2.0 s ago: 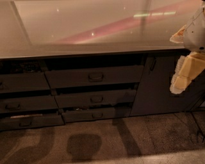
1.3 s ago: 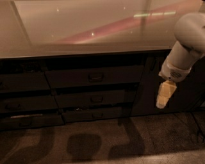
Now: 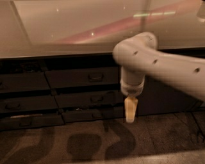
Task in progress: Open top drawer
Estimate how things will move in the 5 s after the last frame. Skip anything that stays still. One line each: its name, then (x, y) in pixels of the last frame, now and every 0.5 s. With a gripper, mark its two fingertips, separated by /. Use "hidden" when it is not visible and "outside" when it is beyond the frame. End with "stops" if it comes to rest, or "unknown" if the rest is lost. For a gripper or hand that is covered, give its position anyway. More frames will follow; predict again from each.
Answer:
right gripper: (130, 122)/(131, 84) (122, 127)/(123, 88) (114, 132)/(115, 93) (108, 131)/(110, 94) (109, 125)/(112, 91) (109, 125)/(113, 91) (114, 117)/(118, 86) (120, 104)/(125, 78) (122, 99)/(127, 74) (122, 100)/(127, 74) (124, 103)/(133, 71)

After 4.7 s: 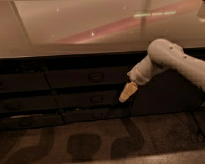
right gripper: (121, 101)/(127, 74) (123, 104)/(133, 71) (122, 104)/(131, 69) (122, 95)/(129, 65) (123, 87)/(128, 61) (123, 86)/(126, 60) (120, 87)/(120, 61) (121, 88)/(122, 62) (124, 90)/(128, 64) (126, 91)/(132, 65) (125, 91)/(130, 65)

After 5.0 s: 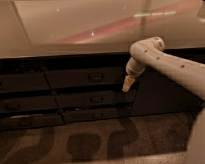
right gripper: (125, 91)/(130, 65) (125, 93)/(129, 67) (123, 93)/(127, 66) (120, 90)/(124, 65) (121, 85)/(124, 61) (122, 86)/(124, 62) (122, 86)/(125, 62) (122, 85)/(125, 62) (124, 83)/(127, 60) (123, 82)/(127, 58) (123, 82)/(127, 59)

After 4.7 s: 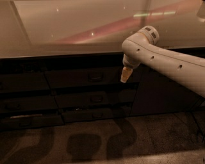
right gripper: (123, 82)/(127, 58) (122, 82)/(127, 59) (123, 84)/(127, 60) (125, 86)/(128, 63) (126, 89)/(128, 65) (126, 89)/(129, 65) (126, 88)/(131, 64) (126, 87)/(132, 64) (126, 89)/(132, 65) (126, 88)/(131, 66) (127, 83)/(130, 69)

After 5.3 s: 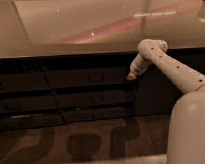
right gripper: (128, 79)/(130, 71) (128, 77)/(129, 73) (128, 76)/(129, 73) (130, 75)/(131, 72) (130, 74)/(131, 71) (132, 73)/(133, 70) (134, 76)/(135, 73) (135, 80)/(136, 78) (135, 80)/(136, 77) (133, 90)/(140, 69) (133, 94)/(141, 66)

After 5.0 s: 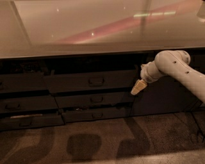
right gripper: (133, 94)/(141, 66) (133, 93)/(140, 66) (135, 93)/(137, 67) (135, 92)/(136, 65) (133, 90)/(132, 63) (133, 90)/(132, 64) (132, 91)/(133, 66) (132, 91)/(133, 66) (132, 88)/(133, 68) (131, 83)/(133, 71) (132, 81)/(134, 73)

